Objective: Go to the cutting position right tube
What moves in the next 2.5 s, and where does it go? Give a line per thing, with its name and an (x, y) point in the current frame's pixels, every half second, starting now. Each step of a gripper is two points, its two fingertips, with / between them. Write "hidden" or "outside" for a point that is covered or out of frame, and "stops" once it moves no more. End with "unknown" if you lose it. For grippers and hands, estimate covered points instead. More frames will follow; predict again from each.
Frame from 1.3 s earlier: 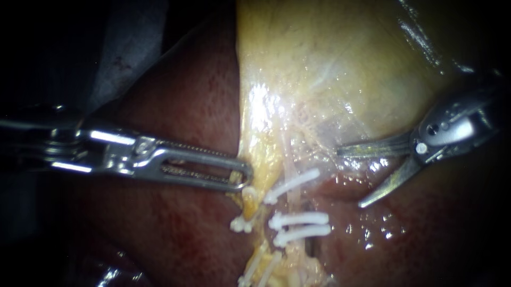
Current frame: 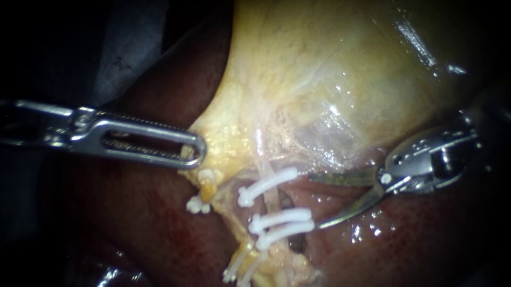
right gripper: (308, 178)/(320, 227) (290, 190)/(296, 237) (280, 191)/(278, 236) (273, 191)/(258, 232) (268, 191)/(251, 229) (267, 194)/(251, 223)

